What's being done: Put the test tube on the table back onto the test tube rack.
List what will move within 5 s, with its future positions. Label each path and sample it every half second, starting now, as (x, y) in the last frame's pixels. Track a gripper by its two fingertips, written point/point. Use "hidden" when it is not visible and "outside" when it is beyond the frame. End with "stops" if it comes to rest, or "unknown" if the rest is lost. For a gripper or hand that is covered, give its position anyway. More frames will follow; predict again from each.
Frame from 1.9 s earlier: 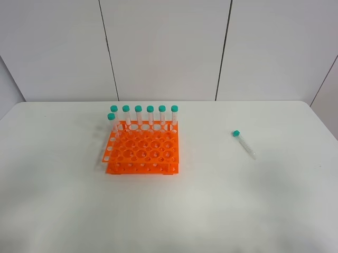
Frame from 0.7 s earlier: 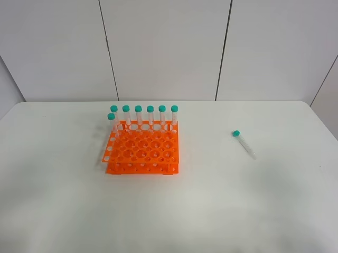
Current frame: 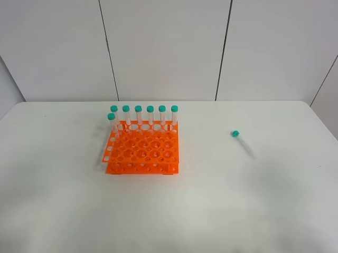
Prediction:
right gripper: outside outside outside outside outside outside outside (270, 132)/(287, 128) (254, 146)/(275, 142) (249, 156)/(269, 151) (248, 156)/(267, 151)

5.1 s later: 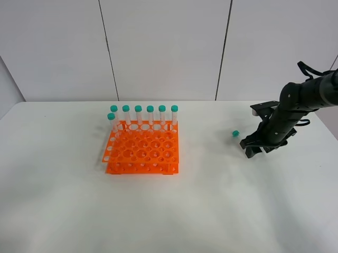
clear test tube with green cap: (245, 144) (245, 144) (245, 144) (245, 144) (243, 144) (240, 129) (240, 113) (226, 99) (185, 90) (144, 77) (133, 99)
right gripper: (248, 156)/(267, 151) (240, 153)/(257, 149) (242, 158)/(259, 152) (247, 156)/(254, 153) (247, 155)/(252, 153) (243, 141)/(248, 139) (242, 125)/(247, 123) (230, 112)/(234, 110) (192, 105)/(197, 101) (151, 95)/(158, 90) (136, 118)/(145, 111)

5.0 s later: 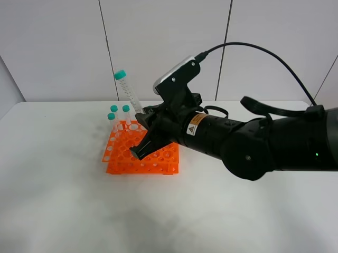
clear test tube with green cap: (133, 99) (106, 121) (89, 135) stops
left gripper: outside outside outside outside outside outside (45, 138)/(17, 117) (61, 123)/(36, 104) (72, 119)/(49, 100) (87, 119)/(67, 104) (83, 114)/(73, 105)
right gripper: (136, 118)/(145, 111) (111, 143)/(119, 135) (97, 159)/(104, 148) (96, 161)/(103, 150) (96, 161)/(103, 150) (96, 161)/(103, 150) (96, 161)/(103, 150) (96, 161)/(103, 150) stops

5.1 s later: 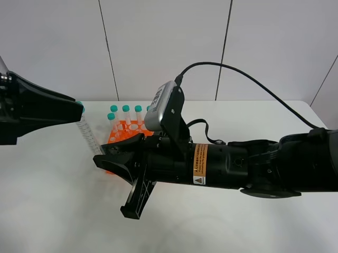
clear test tube with green cap: (89, 135) (90, 133) (90, 131) (90, 131) (90, 130) (91, 129) stops
left gripper: (82, 113)/(74, 105) (86, 110)/(78, 101) (101, 112)/(89, 103) (106, 108)/(96, 100) (104, 104)/(98, 99) (105, 103)/(98, 98) (104, 98)/(97, 93) stops
right gripper: (94, 160)/(102, 148) (94, 158)/(102, 145) (94, 156)/(102, 144) (94, 156)/(102, 144) (94, 156)/(102, 144) (92, 163)/(108, 139) (129, 176)/(140, 151) (177, 142)/(185, 136) (222, 133)/(228, 125) (268, 125)/(271, 114) (280, 123)/(281, 111)

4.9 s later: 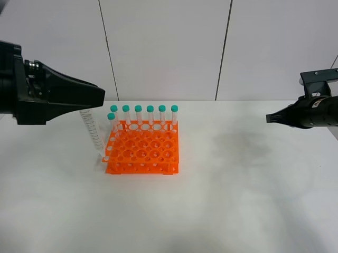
clear test tube with green cap: (91, 126) (91, 126) (91, 126) (91, 126) (91, 126) (91, 126) (91, 126) (91, 126) (91, 126) (90, 123) (86, 97)
left gripper: (104, 98)/(97, 93) (104, 98)/(97, 93) (104, 98)/(97, 93) (104, 98)/(97, 93) (104, 98)/(97, 93) (104, 98)/(97, 93) (104, 98)/(97, 93) (104, 98)/(97, 93) (104, 98)/(97, 93) (103, 96)/(96, 90) (96, 70)/(90, 67)
right gripper: (280, 122)/(282, 112) (282, 124)/(281, 106) (298, 105)/(298, 84) (324, 90)/(324, 64) outside outside outside outside outside outside outside

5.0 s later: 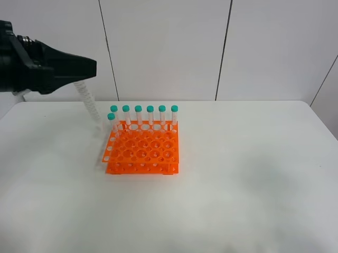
clear test tube with green cap: (86, 95) (85, 91) (90, 100) (102, 104) (113, 108) (125, 113) (126, 111) (127, 119) (127, 122) (127, 127) (127, 129)
left gripper: (96, 68)/(90, 65) (94, 63)/(88, 60) (97, 79)/(92, 75) (107, 84)/(103, 80) (118, 90)/(114, 86) (128, 96)/(125, 91) (129, 94)/(126, 89) (129, 102)/(127, 98) (129, 105)/(127, 101) (129, 111)/(127, 106) (129, 113)/(127, 109)

